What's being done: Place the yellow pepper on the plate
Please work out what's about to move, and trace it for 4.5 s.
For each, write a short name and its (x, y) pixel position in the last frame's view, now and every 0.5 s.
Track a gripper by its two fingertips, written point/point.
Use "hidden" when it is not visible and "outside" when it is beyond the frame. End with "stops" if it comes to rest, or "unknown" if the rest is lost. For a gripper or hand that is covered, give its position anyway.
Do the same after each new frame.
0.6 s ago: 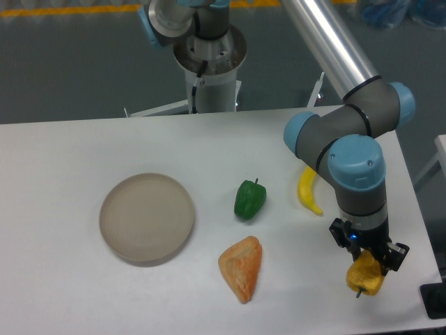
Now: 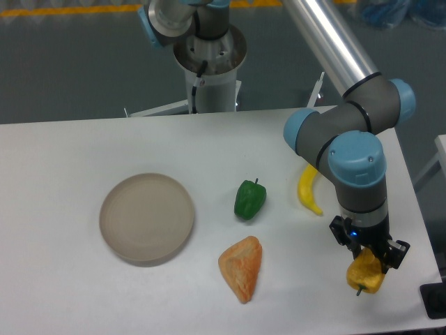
yellow pepper: (366, 271) (330, 241) (294, 210) (215, 197) (165, 205) (158, 215) stops
gripper: (379, 266)/(365, 259) (368, 252)/(353, 247) (318, 207)/(304, 203) (218, 188)/(204, 185) (167, 202)/(155, 199) (167, 209)/(155, 207) (169, 210)/(151, 207) (177, 210)/(142, 203) (202, 203)/(166, 195) (286, 194)/(247, 184)

